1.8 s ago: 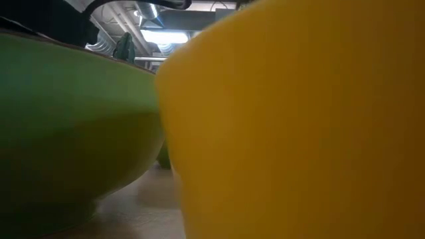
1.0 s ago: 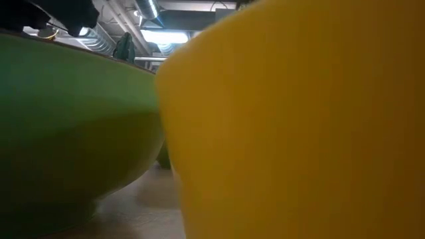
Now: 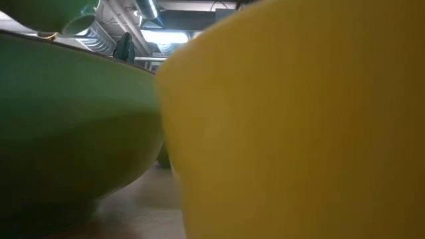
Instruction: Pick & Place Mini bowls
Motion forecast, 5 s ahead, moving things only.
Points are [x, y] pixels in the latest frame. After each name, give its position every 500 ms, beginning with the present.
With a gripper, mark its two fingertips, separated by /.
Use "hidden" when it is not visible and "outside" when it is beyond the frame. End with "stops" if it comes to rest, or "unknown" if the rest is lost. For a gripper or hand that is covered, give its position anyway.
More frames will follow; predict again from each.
green mini bowl: [48, 3] [33, 37] [63, 33] [177, 34] hidden hidden hidden hidden hidden hidden hidden
robot's left gripper: [80, 17]/[80, 16] [47, 59]/[47, 59] [75, 52]/[75, 52] [170, 46]/[170, 45] [203, 65]/[203, 65] [196, 97]/[196, 97] [192, 104]/[193, 104] [189, 113]/[190, 112] [189, 113]/[190, 112] [185, 111]/[187, 111] [192, 94]/[193, 93]

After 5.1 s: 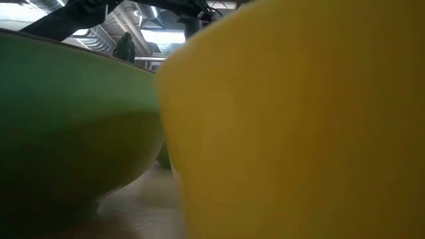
robot's left gripper: [193, 94]/[195, 93] [218, 92]/[218, 92] [211, 8]/[211, 8] outside outside outside outside outside outside stops
robot's right gripper: [364, 24]/[363, 24] [364, 25]/[363, 25] [364, 28]/[363, 28] [364, 33]/[364, 34] [356, 37]/[355, 37] [347, 40]/[347, 40] [347, 29]/[346, 30] [348, 35]/[347, 35] [350, 33]/[349, 33] [319, 45]/[319, 46] [247, 58]/[246, 59]

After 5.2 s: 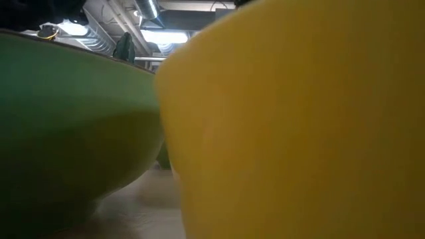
robot's right gripper: [230, 72]/[226, 72] [229, 117]/[216, 110] [223, 148]/[212, 140] [223, 153]/[220, 151] [227, 149]/[227, 149] [210, 69]/[209, 69] outside outside [323, 9]/[323, 10] [267, 26]/[267, 26] [231, 76]/[231, 76]

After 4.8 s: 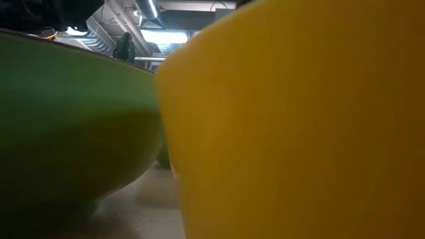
robot's left gripper: outside [103, 1]/[103, 1] [103, 1]/[103, 1] [103, 1]/[103, 1] [103, 1]/[102, 1] [103, 1]/[102, 1] [103, 4]/[103, 3] [103, 4]/[103, 4] [103, 2]/[103, 1] [103, 2]/[103, 2] [107, 7]/[107, 6]
robot's right gripper: [241, 58]/[241, 58] [238, 104]/[238, 104] [234, 107]/[234, 107] [237, 107]/[236, 108] [232, 87]/[232, 88] [229, 89]/[229, 89] [241, 29]/[241, 30] outside [320, 14]/[319, 14] [322, 16]/[322, 17] [310, 36]/[310, 36]

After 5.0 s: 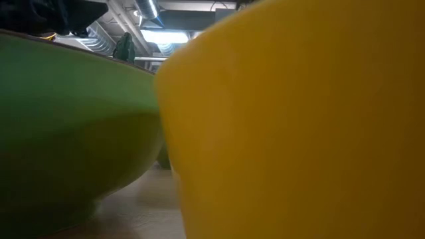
robot's right gripper: [310, 36]/[310, 36] [340, 71]/[340, 72] [346, 77]/[346, 77] [360, 103]/[357, 106] [343, 109]/[349, 113] [348, 122]/[354, 122] [335, 126]/[342, 127] [339, 135]/[346, 135] [338, 148]/[343, 145] [340, 145]/[340, 145] [314, 103]/[314, 103]

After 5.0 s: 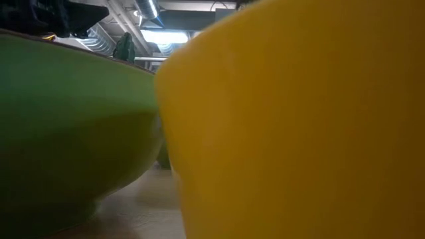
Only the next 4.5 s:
robot's left gripper: [107, 11]/[107, 11] [107, 11]/[107, 11] [107, 11]/[107, 11] [107, 11]/[107, 11] [108, 11]/[107, 10] [108, 10]/[107, 10] [108, 10]/[107, 10] [109, 13]/[109, 13] [112, 19]/[111, 19] [112, 19]/[111, 19]
robot's right gripper: [314, 103]/[314, 103] [328, 2]/[328, 3] [358, 28]/[357, 29] [367, 49]/[366, 50] [355, 44]/[354, 46] [294, 11]/[294, 12] [272, 42]/[272, 42] [273, 78]/[273, 78] [278, 105]/[278, 105] [278, 117]/[278, 117]

